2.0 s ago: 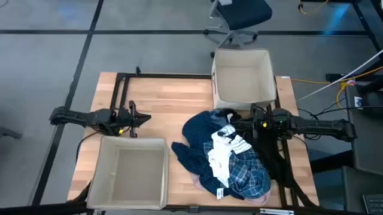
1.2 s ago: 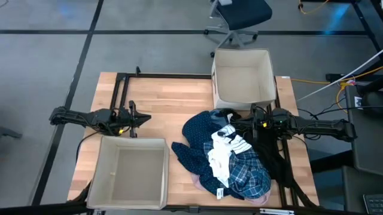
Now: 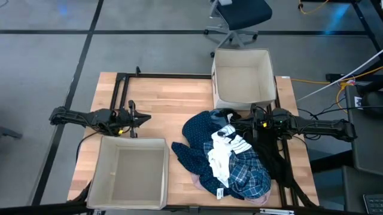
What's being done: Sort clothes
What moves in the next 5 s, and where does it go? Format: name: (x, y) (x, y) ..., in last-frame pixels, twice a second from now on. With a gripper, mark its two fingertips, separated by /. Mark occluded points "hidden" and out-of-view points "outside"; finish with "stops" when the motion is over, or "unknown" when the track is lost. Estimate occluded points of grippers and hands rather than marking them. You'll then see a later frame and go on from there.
white sock: (220, 161) (220, 161) (220, 161) (220, 161) (220, 161) (220, 161) (220, 161) (218, 156) (213, 130) (227, 88) (230, 87)
robot's right gripper: (236, 122)/(236, 121) (237, 116)/(237, 115) (238, 113)/(238, 112) (222, 140)/(222, 139) (217, 152)/(216, 146) (218, 155)/(217, 147) (217, 153)/(216, 151) (216, 147)/(216, 146) (220, 116)/(220, 116) (244, 67)/(244, 67) (247, 63)/(247, 63)

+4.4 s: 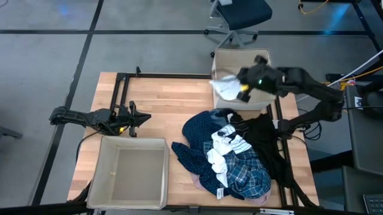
white sock: (226, 88) (229, 87) (232, 86) (234, 86) (233, 87) stops
robot's right gripper: (239, 74)/(239, 74) (248, 61)/(248, 61) (241, 70)/(241, 69) (237, 73)/(242, 69) (225, 94)/(228, 87) (219, 132)/(219, 124) (215, 158)/(213, 150) (216, 154)/(214, 146) (215, 150)/(215, 150) (215, 146)/(215, 146) (217, 149)/(217, 146)

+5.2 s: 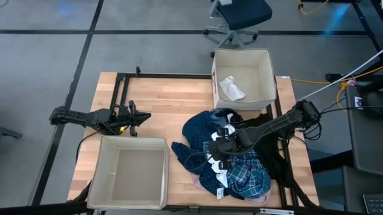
white sock: (218, 167) (218, 167) (218, 166) (217, 154) (217, 138) (218, 132) (217, 132) (215, 135) (214, 134) (213, 122) (215, 109)
white sock: (221, 144) (221, 144) (219, 144) (217, 135) (218, 124) (219, 128) (218, 131) (216, 133) (215, 134) (212, 117) (214, 99)
robot's right gripper: (215, 154)/(215, 147) (214, 153)/(213, 147) (215, 149)/(215, 149) (218, 133)/(218, 133) (225, 100)/(225, 99) (220, 115)/(220, 115) (215, 131)/(215, 127) (216, 136)/(216, 127) (212, 134)/(213, 128) (211, 109)/(211, 109) (218, 89)/(218, 89)

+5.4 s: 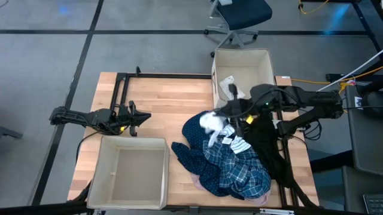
white sock: (212, 126) (209, 135) (199, 133) (191, 127) (190, 122) (192, 117) (197, 112) (203, 105) (215, 95) (226, 84) (235, 77)
white sock: (210, 121) (210, 133) (202, 134) (196, 131) (196, 129) stops
robot's right gripper: (213, 116)/(213, 116) (209, 128)/(208, 128) (200, 129)/(200, 126) (210, 132)/(211, 122) (207, 128)/(210, 120) (206, 125)/(207, 119) (207, 116)/(207, 116) (206, 95)/(206, 95) (219, 63)/(220, 62) (252, 51)/(252, 50) (244, 66)/(244, 65)

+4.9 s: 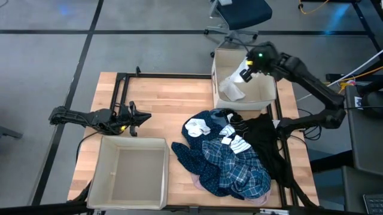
white sock: (236, 75) (232, 84) (232, 89) (234, 90) stops
white sock: (197, 127) (197, 127) (197, 127) (197, 127) (197, 127) (197, 127) (197, 127) (196, 127) (194, 127) (203, 107) (220, 73)
robot's right gripper: (248, 62)/(248, 62) (237, 81)/(238, 80) (237, 89)/(237, 88) (237, 85)/(243, 80) (220, 91)/(224, 84) (203, 124)/(203, 115) (199, 131)/(200, 124) (201, 127)/(201, 124) (198, 119)/(198, 119) (203, 98)/(203, 98) (235, 60)/(236, 60)

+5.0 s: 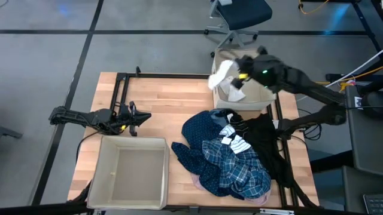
white sock: (220, 73) (253, 73) (233, 88) (229, 88) stops
white striped sock: (235, 140) (235, 140) (235, 140) (235, 140) (235, 140) (235, 140) (235, 140) (235, 140) (234, 139) (232, 139) (231, 127)
robot's right gripper: (235, 60)/(236, 60) (251, 66)/(251, 65) (242, 80)/(242, 80) (238, 86)/(239, 84) (236, 83)/(242, 76) (228, 101)/(232, 93) (233, 139)/(235, 130) (236, 148)/(238, 140) (237, 146)/(237, 145) (236, 144)/(236, 144) (231, 126)/(231, 125)

